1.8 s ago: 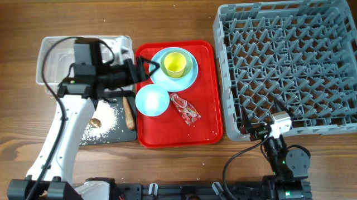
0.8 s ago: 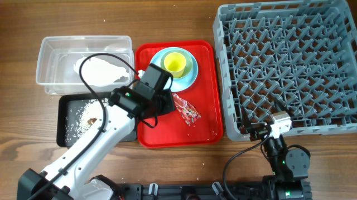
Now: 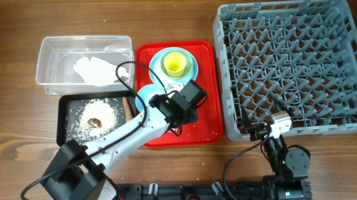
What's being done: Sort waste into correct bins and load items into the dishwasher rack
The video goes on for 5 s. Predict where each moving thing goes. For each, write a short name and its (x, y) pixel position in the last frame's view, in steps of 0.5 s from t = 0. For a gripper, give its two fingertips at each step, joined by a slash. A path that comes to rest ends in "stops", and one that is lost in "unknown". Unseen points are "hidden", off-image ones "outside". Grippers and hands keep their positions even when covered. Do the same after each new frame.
red snack wrapper: (176, 114) hidden hidden (177, 113) (178, 112) hidden (109, 67) stops
robot's left gripper: (179, 116)/(190, 113) (172, 116)/(186, 117) (175, 115)/(184, 115) (180, 116)/(180, 116) (183, 102)/(183, 102) (129, 65)/(129, 65) (104, 57)/(105, 57) (104, 64)/(116, 53) (163, 84)/(163, 84) (163, 74)/(170, 71) (164, 69)/(172, 66)

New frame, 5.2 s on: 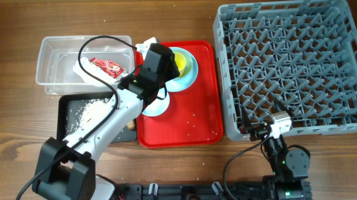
yellow cup: (175, 64) (175, 64) (177, 64) (177, 64) (181, 69) (192, 82) (194, 85) (194, 82) (193, 71) (192, 61) (191, 60)
robot's left gripper: (165, 65)/(174, 61) (165, 67)/(175, 63) (166, 68)/(174, 65) (170, 66)/(170, 66) (167, 72)/(167, 72) (182, 83)/(182, 83) (184, 85)/(184, 85) (184, 85)/(184, 85) (183, 68)/(183, 68) (182, 62)/(182, 62) (185, 63)/(185, 63)
robot's right gripper: (243, 107)/(273, 99) (243, 107)/(273, 99) (243, 107)/(273, 99) (243, 107)/(273, 99) (243, 107)/(273, 99) (243, 106)/(274, 97) (243, 117)/(275, 96) (242, 51)/(271, 39) (221, 69)/(233, 56) (219, 60)/(232, 49) (200, 71)/(206, 53)

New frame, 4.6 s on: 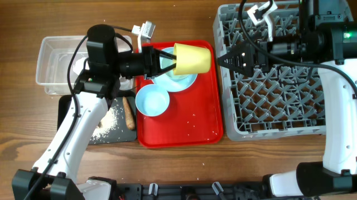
yellow cup: (192, 59) (191, 60) (190, 60) (185, 56) (193, 49) (206, 43) (254, 50) (246, 66) (241, 71) stops
robot's left gripper: (182, 61)/(182, 61) (187, 64)/(187, 64) (184, 60)/(184, 60) (183, 58)/(183, 59) (175, 53)/(175, 54) (149, 51)/(149, 50) (151, 56)/(151, 55) (161, 58)/(161, 57) (161, 58)/(161, 57) (160, 58)/(161, 58) (145, 75)/(155, 69)
robot's right gripper: (219, 62)/(230, 52) (194, 74)/(199, 55) (191, 73)/(200, 61) (192, 68)/(196, 61) (190, 67)/(196, 59) (212, 58)/(228, 55) (246, 65)/(266, 66) (241, 74)/(259, 75) (238, 78)/(256, 78) (231, 77)/(261, 78) (209, 68)/(236, 67)

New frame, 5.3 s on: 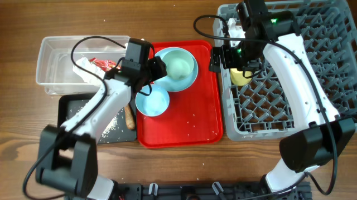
pale green bowl: (177, 64) (177, 64) hidden hidden hidden hidden (241, 16) (234, 34) (243, 36) (255, 36) (258, 41)
robot's left gripper: (153, 71)/(165, 66) (154, 68)/(167, 62) (61, 68)/(86, 49) (74, 109)/(99, 90) stops
robot's right gripper: (210, 69)/(237, 68) (207, 60)/(232, 59) (155, 61)/(177, 54) (161, 74)/(172, 70) (167, 74)/(168, 74) (177, 43)/(177, 43) (246, 14)/(246, 14) (239, 30)/(239, 30) (255, 26)/(253, 31) (274, 33)/(273, 40) (283, 33)/(294, 38)

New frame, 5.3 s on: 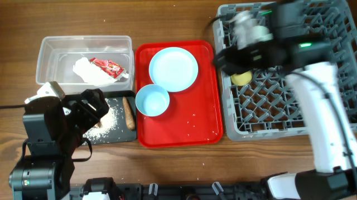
light blue bowl: (152, 100) (153, 100) (157, 100) (161, 99) (188, 96) (221, 93) (253, 89) (263, 92) (267, 96) (271, 101) hidden
robot's right gripper: (210, 65)/(225, 59) (146, 132)/(155, 114) (149, 126)/(155, 114) (148, 119)/(148, 119) (223, 100)/(224, 100) (252, 87)/(252, 87) (258, 79)/(258, 79) (272, 81)/(278, 92) (273, 65)/(287, 75) (177, 64)/(199, 54) (184, 75)/(205, 67)

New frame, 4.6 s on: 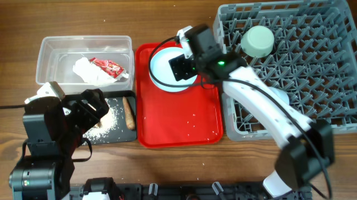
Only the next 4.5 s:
light blue plate: (173, 69) (172, 69) (170, 69) (168, 71) (243, 30) hidden hidden hidden (292, 63) (289, 70)
robot's right gripper: (173, 65)/(195, 54) (184, 76)/(205, 69) (190, 76)/(197, 76) (191, 72)/(192, 72) (269, 12)/(269, 12) (329, 39)/(329, 39) (307, 55)/(309, 54) (262, 57)/(293, 49) (236, 56)/(264, 56) (237, 54)/(266, 54)

